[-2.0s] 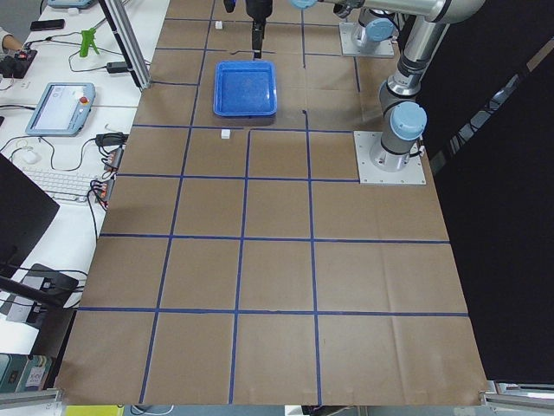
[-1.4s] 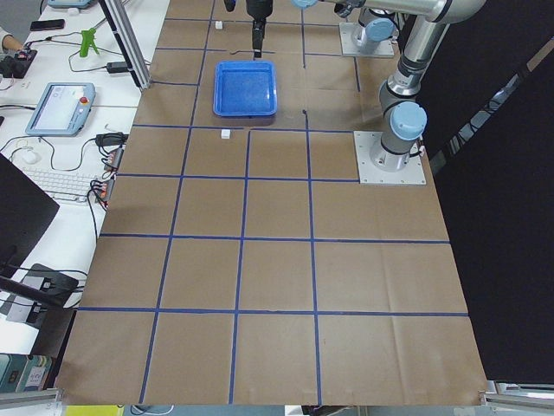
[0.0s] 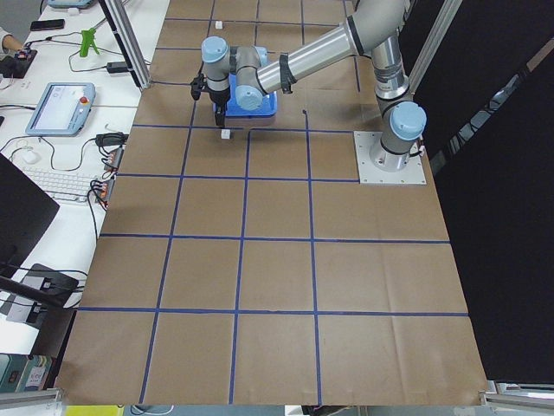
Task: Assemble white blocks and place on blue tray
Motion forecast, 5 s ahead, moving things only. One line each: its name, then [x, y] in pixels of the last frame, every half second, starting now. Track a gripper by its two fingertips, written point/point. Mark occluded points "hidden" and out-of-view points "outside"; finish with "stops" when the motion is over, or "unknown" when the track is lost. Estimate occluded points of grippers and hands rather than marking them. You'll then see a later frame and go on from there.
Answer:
small white block: [225, 133] [225, 133] [225, 133] [229, 124] [236, 109] [242, 94] stops
small white block: [219, 25] [219, 25] [219, 25] [219, 25] [219, 25] [219, 25] [219, 24] [218, 23] [218, 21] [220, 11] [225, 15]
robot's left gripper: [222, 127]/[225, 110] [224, 140]/[227, 124] [224, 139]/[226, 128] [221, 133]/[223, 126] [226, 101]/[230, 96] [238, 89]/[245, 87] [243, 89]/[250, 88] [242, 92]/[250, 92] [239, 92]/[253, 91] [237, 73]/[257, 73] [252, 47]/[275, 43]
robot's right gripper: outside outside outside outside [232, 4]/[215, 2] [232, 17]/[215, 14] [230, 23]/[214, 20] [228, 24]/[216, 22] [223, 21]/[217, 20] [224, 7]/[218, 6] [233, 11]/[226, 10]

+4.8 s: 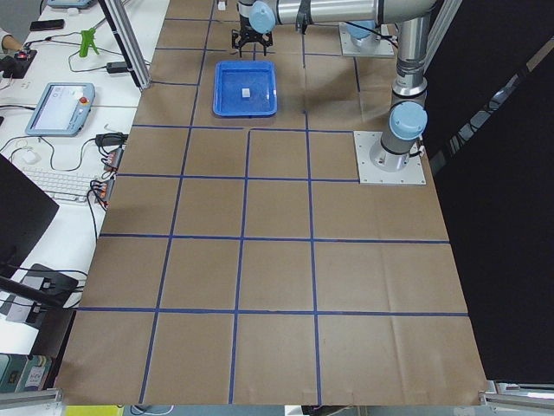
small white block: [222, 5] [229, 25] [236, 45] [241, 67] [244, 79] [246, 84] stops
robot's left gripper: [243, 58]/[265, 56] [259, 42]/[282, 35] [262, 48]/[274, 33] [265, 48]/[267, 31] [259, 48]/[260, 31] [256, 53]/[256, 36] stops
robot's right gripper: [228, 6]/[222, 5] [238, 22]/[230, 22] [241, 47]/[234, 46] [246, 71]/[239, 70] [247, 85]/[240, 84] [250, 88]/[243, 87] stops

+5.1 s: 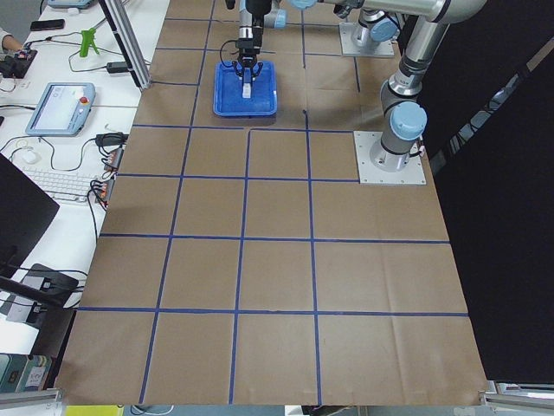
robot's right gripper: [250, 90]/[243, 89] [251, 90]/[244, 90] [251, 90]/[243, 90] [251, 91]/[243, 91] [251, 92]/[243, 91] [253, 91]/[240, 89] [252, 86]/[233, 83] [243, 73]/[225, 68] [245, 54]/[231, 47] [249, 30]/[238, 20] [260, 3]/outside

